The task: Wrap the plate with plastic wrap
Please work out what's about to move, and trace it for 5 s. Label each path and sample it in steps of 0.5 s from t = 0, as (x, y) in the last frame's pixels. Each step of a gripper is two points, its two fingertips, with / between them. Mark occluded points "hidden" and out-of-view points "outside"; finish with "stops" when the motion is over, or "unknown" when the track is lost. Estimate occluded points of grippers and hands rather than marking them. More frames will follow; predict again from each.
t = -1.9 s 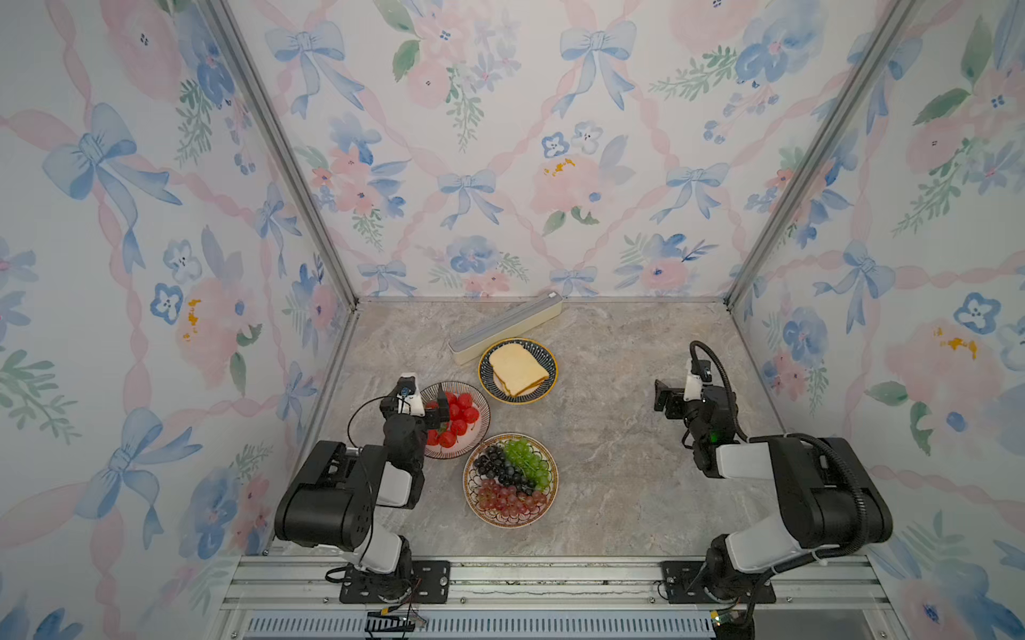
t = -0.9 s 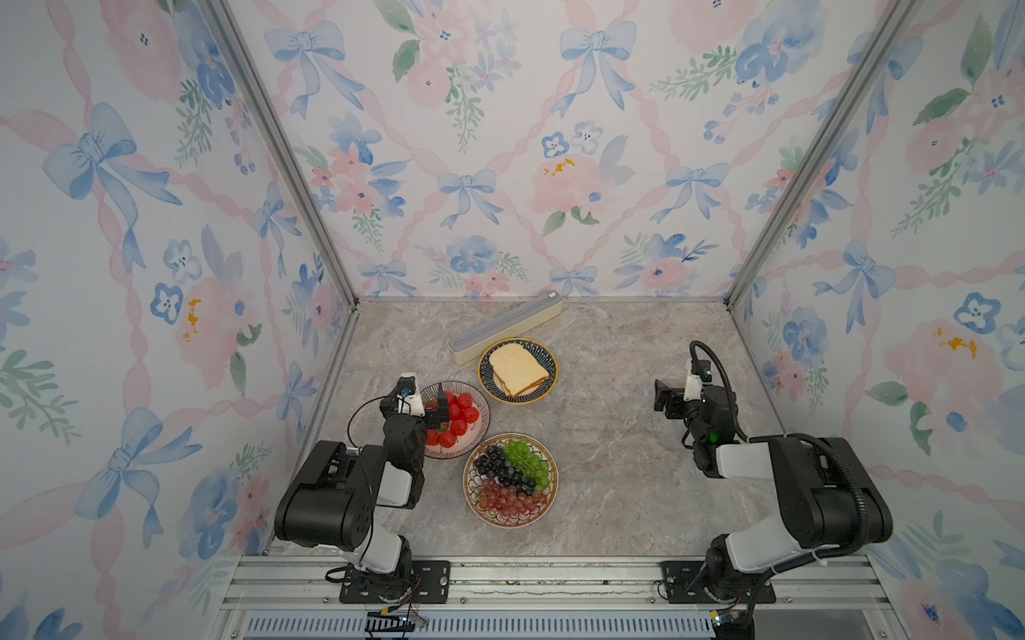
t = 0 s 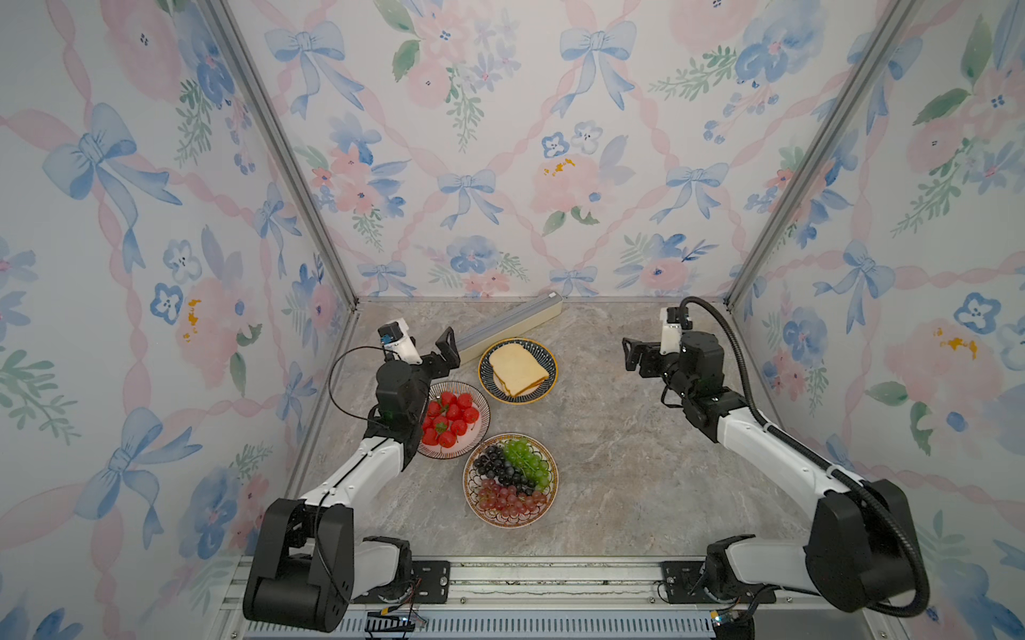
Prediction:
dark patterned plate with bread: (517, 370) (517, 370) (517, 369) (525, 371) (562, 385) (579, 397) stops
long plastic wrap dispenser: (506, 326) (506, 326) (506, 326) (506, 326) (506, 326) (506, 326) (506, 326) (506, 326) (520, 334) (548, 350) (551, 360)
robot's left gripper: (413, 339)/(450, 331) (439, 358)/(470, 347) (439, 360)/(470, 350) (438, 361)/(470, 350) (442, 355)/(474, 346) (481, 316)/(513, 324) (500, 296)/(526, 317) (504, 314)/(521, 335) (514, 323)/(521, 335) (548, 339)/(552, 355) (553, 351)/(556, 367)
robot's right gripper: (626, 341)/(664, 340) (556, 348)/(580, 352) (550, 359)/(560, 364) (554, 362)/(555, 363) (605, 382)/(606, 383) (616, 401)/(622, 404) (628, 389)/(649, 397) (630, 394)/(653, 402) (630, 392)/(651, 400) (639, 388)/(660, 397) (642, 393)/(664, 402)

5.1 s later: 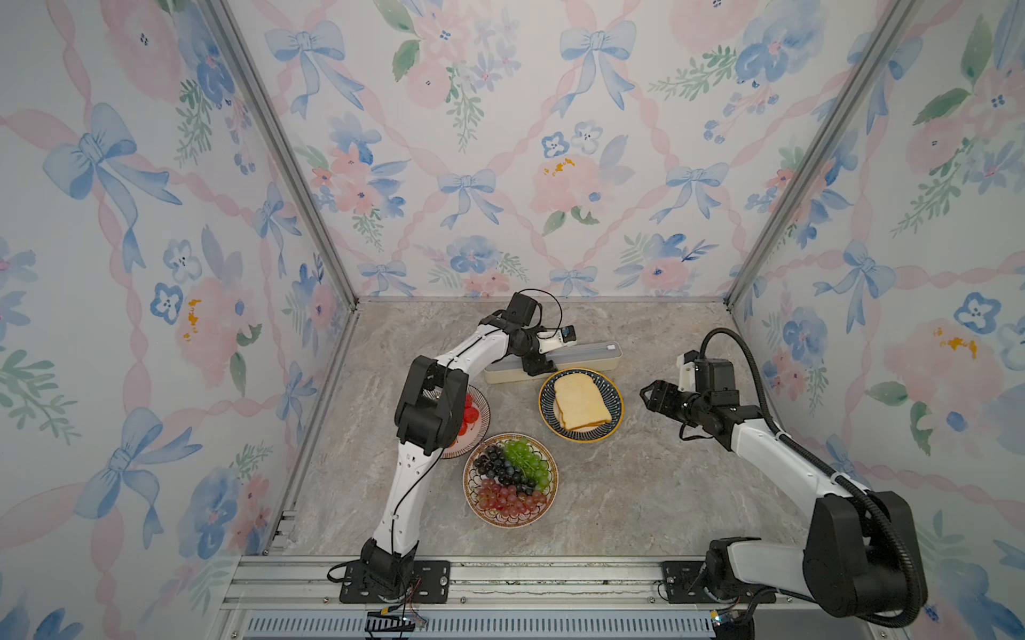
plate of grapes: (511, 480) (511, 480) (511, 480) (511, 480) (511, 480) (479, 486) (469, 488) stops
robot's left gripper: (552, 347)/(557, 370) (521, 306)/(542, 319) (496, 349)/(522, 350) (489, 343)/(519, 345) (481, 341)/(516, 341) (477, 336)/(512, 336) (483, 343)/(513, 341) (500, 349)/(529, 345) (491, 355)/(522, 352) (497, 353)/(528, 350) (520, 352)/(548, 352)
robot's right gripper: (642, 393)/(666, 402) (632, 364)/(657, 374) (615, 355)/(637, 366) (599, 394)/(629, 403) (530, 483)/(563, 484) (487, 481)/(518, 482) (501, 452)/(532, 451) (617, 363)/(649, 371) (615, 352)/(645, 361) (606, 344)/(632, 354) (599, 351)/(625, 362)

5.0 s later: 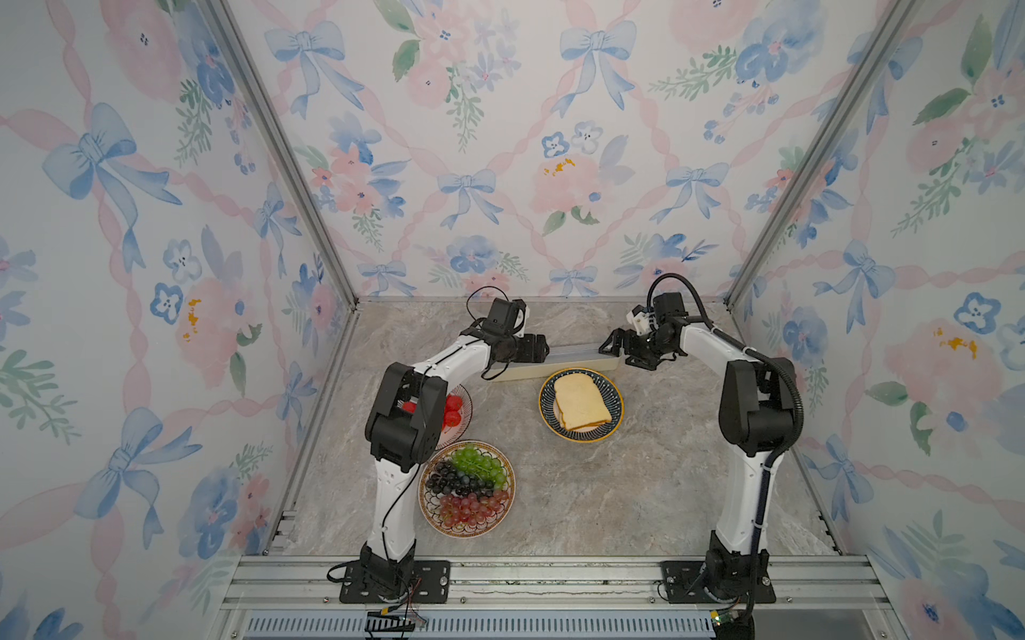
robot's left gripper: (520, 352)/(549, 352) (559, 349)/(584, 350) (529, 319)/(555, 328) (504, 337)/(520, 348) (510, 345)/(521, 354) (520, 350)/(521, 351) stops
robot's right gripper: (599, 351)/(625, 362) (594, 352)/(619, 363) (612, 341)/(639, 346) (620, 349)/(648, 344) (621, 354)/(649, 350) (613, 347)/(639, 336) (574, 355)/(588, 333) (543, 358)/(553, 339) (538, 351)/(545, 339) (550, 350)/(556, 339) (583, 343)/(590, 333)

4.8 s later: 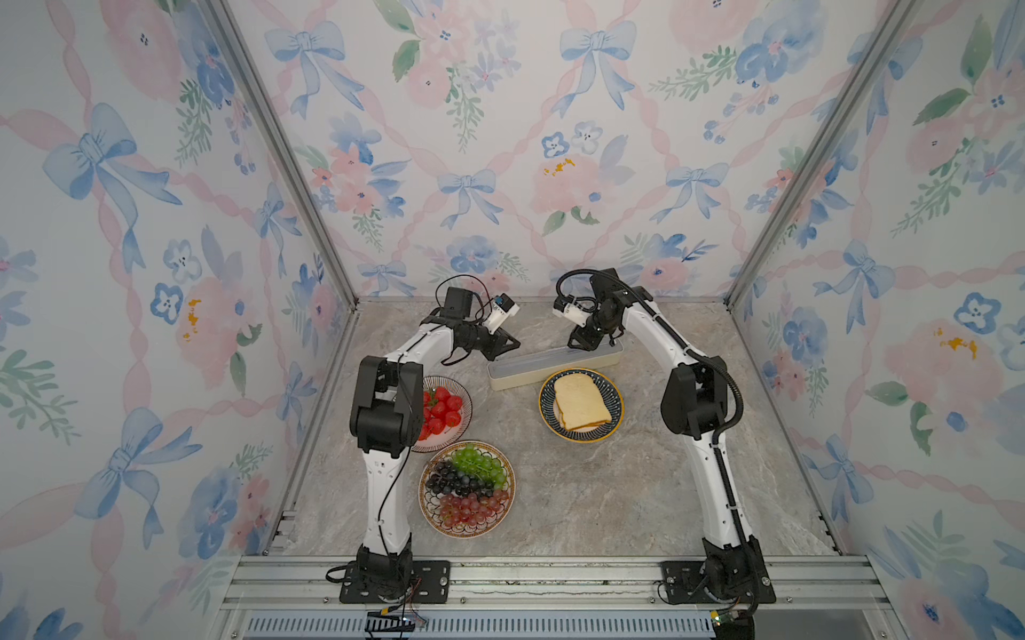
robot's right gripper: (570, 346)/(576, 336) (605, 339)/(614, 328) (598, 338)/(616, 319) (565, 351)/(579, 330) (560, 348)/(571, 332) (557, 350)/(566, 335) (561, 348)/(562, 348) (566, 342)/(567, 342) (567, 342)/(578, 323) stops

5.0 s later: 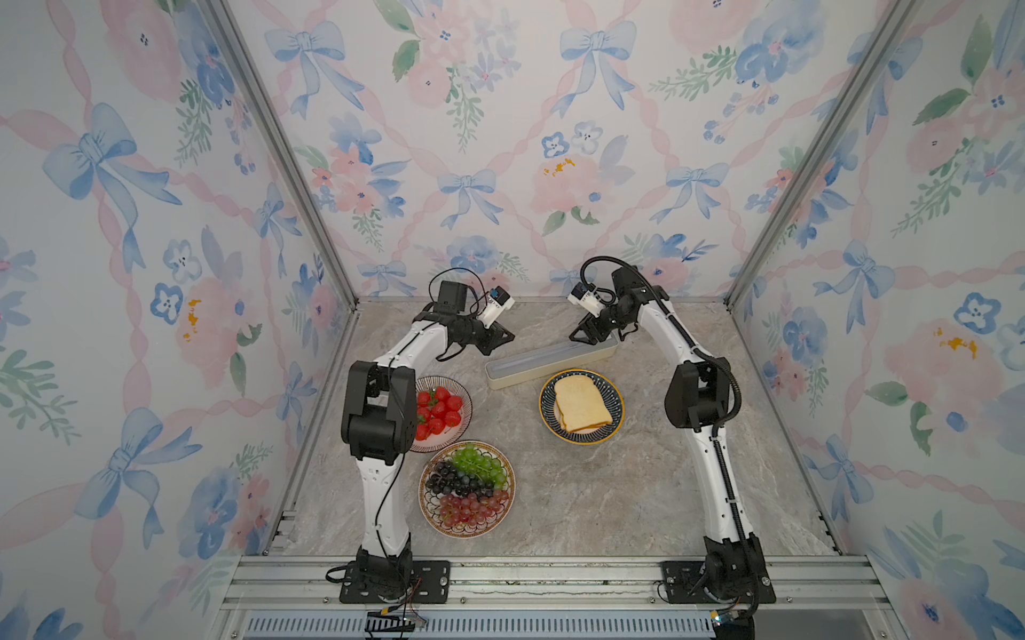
robot's right gripper: (570, 337)/(580, 325) (574, 340)/(575, 339) (588, 351)/(589, 351) (597, 337)/(597, 336) (590, 327)/(600, 313) (583, 338)/(593, 327) (583, 345)/(591, 338) (591, 369)/(597, 364) (590, 354)/(597, 349) (586, 365)/(591, 361) (588, 365)/(588, 364)

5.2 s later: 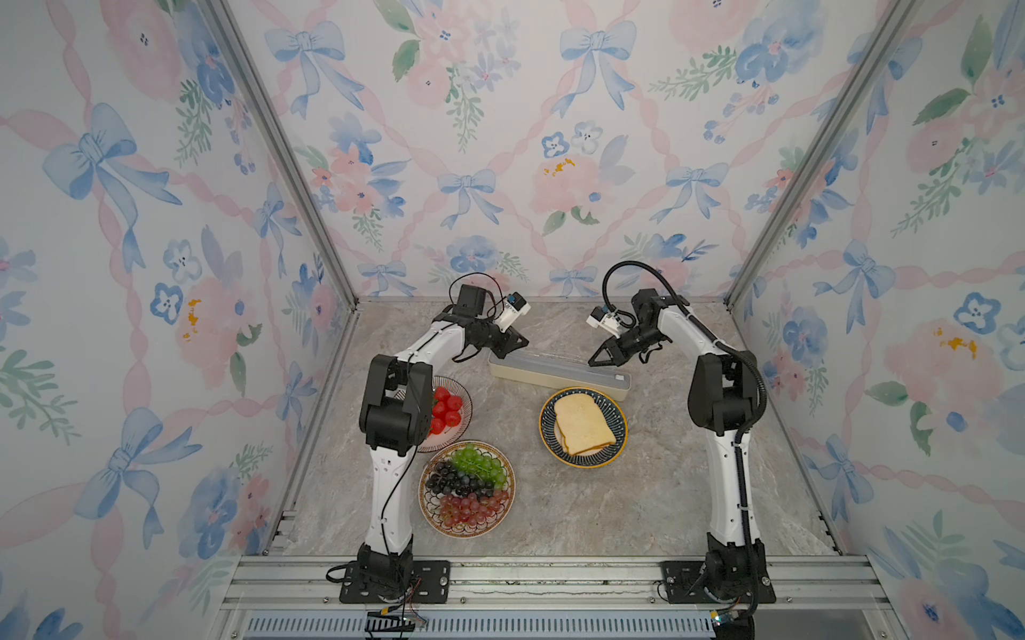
long plastic wrap dispenser: (559, 376) (565, 358) (571, 349) (577, 345) (584, 341) (579, 341) (581, 341) (574, 339) (567, 345) (565, 343) (565, 352)
robot's left gripper: (527, 343)/(528, 343) (528, 331)/(528, 332) (531, 318)/(532, 318) (532, 316)/(533, 317) (535, 302)/(535, 303) (536, 295)/(537, 296) (536, 285)/(537, 285) (535, 278)/(536, 279) (530, 271)/(531, 272) stops
robot's right gripper: (589, 364)/(589, 364) (599, 345)/(599, 345) (602, 328)/(602, 328) (607, 319)/(608, 318) (618, 302)/(618, 301) (617, 300)/(618, 299) (620, 286)/(621, 285) (617, 285)/(618, 285) (614, 279)/(615, 278) stops

